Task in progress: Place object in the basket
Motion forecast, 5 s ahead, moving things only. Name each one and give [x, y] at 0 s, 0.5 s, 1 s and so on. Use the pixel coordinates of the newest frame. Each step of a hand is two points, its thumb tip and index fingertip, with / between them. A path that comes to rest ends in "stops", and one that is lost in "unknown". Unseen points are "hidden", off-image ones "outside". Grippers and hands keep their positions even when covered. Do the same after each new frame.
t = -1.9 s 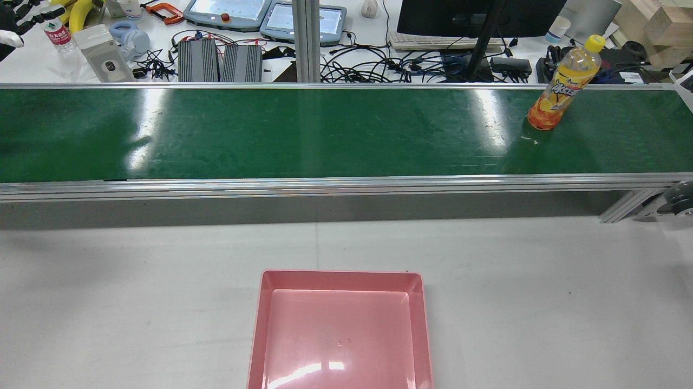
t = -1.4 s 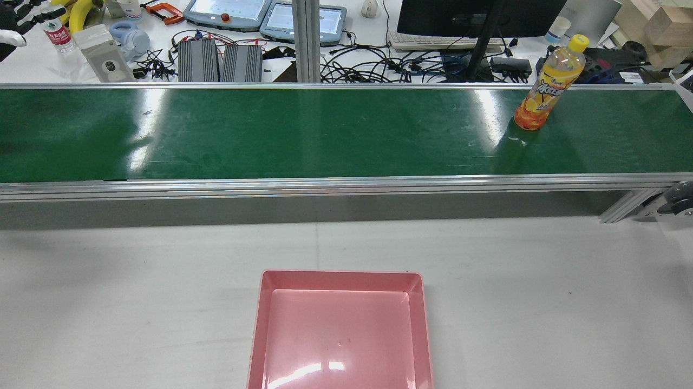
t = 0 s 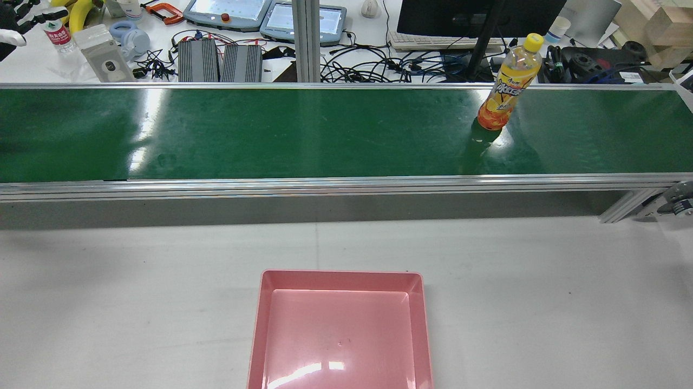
orange drink bottle with yellow cap: [509, 84] [494, 84] [479, 83] [464, 83] [449, 83] [434, 83] [419, 83] [404, 83] [389, 82] [372, 82] [356, 82]
left robot hand: [25, 43]/[44, 1] [25, 44]/[44, 1] [25, 44]/[45, 1] [35, 49]/[56, 1] [63, 58]/[88, 1] [101, 66]/[131, 6] [133, 75]/[165, 15] [158, 84]/[191, 24] [183, 93]/[217, 33] [175, 92]/[208, 30] [162, 85]/[194, 21]

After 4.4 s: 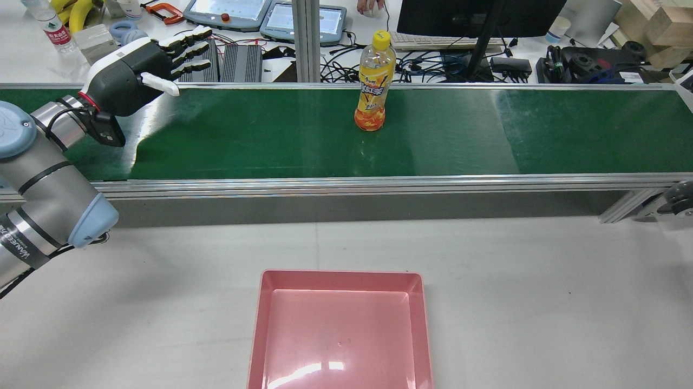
orange drink bottle with yellow cap: [375, 82] [359, 82] [341, 82] [325, 82] [308, 82] [292, 81] [276, 81] [260, 81] [244, 81] [234, 78] [230, 74]
left robot hand: [178, 93]/[211, 31] [163, 85]/[195, 22] [160, 83]/[189, 17] [167, 83]/[194, 16] [174, 83]/[199, 14] [178, 82]/[204, 12] [186, 81]/[212, 11] [208, 89]/[234, 18] [226, 95]/[251, 30] [243, 91]/[261, 47] [254, 83]/[264, 54]

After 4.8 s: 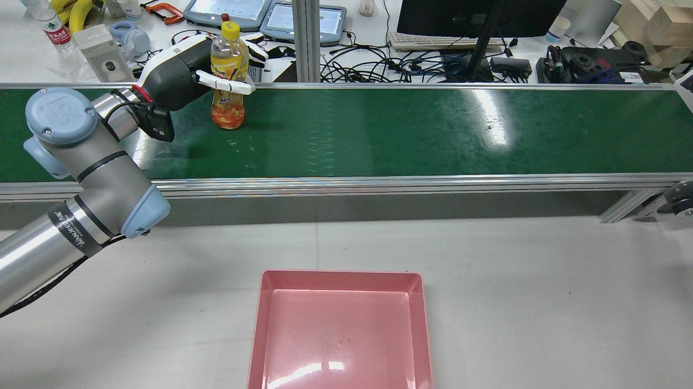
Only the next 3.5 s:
orange drink bottle with yellow cap: [228, 77] [232, 71] [269, 83] [321, 153] [373, 225] [369, 276] [342, 318] [321, 352]
left robot hand: [252, 90]/[266, 56] [257, 75]/[260, 51] [295, 87]/[300, 65] [347, 163]/[355, 133] [400, 240]/[411, 203] [386, 289]/[417, 229] [347, 328]/[403, 239] [315, 360]/[392, 246]

